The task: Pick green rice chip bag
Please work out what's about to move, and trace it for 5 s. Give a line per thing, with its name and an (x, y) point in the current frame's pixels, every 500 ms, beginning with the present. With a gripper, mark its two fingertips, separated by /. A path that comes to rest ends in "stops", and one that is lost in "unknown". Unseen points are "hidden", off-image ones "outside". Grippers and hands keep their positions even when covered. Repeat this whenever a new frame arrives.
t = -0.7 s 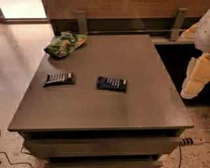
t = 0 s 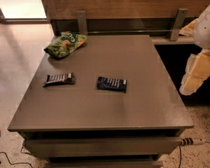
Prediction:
robot gripper: (185, 93)/(180, 32) (167, 83)/(161, 22) (149, 73)/(142, 12) (131, 64)/(125, 4) (124, 62)/(119, 2) (121, 61)/(114, 2) (109, 54)/(98, 2) (100, 55)/(88, 9) (90, 58)/(76, 16) (81, 60)/(63, 21) (76, 58)/(54, 21)

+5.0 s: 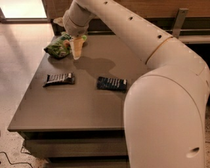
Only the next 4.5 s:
green rice chip bag: (65, 45) (65, 45) (65, 45) (65, 45) (65, 45) (64, 44) (63, 44) (62, 43) (62, 43) (60, 33)
robot gripper: (76, 58)/(54, 21) (75, 57)/(53, 22) (74, 54)/(51, 22) (73, 54)/(49, 23) (72, 55)/(49, 29) (70, 56)/(52, 36) (66, 52)/(55, 39) (65, 52)/(55, 39) (65, 52)/(55, 39) (64, 42)/(53, 29)

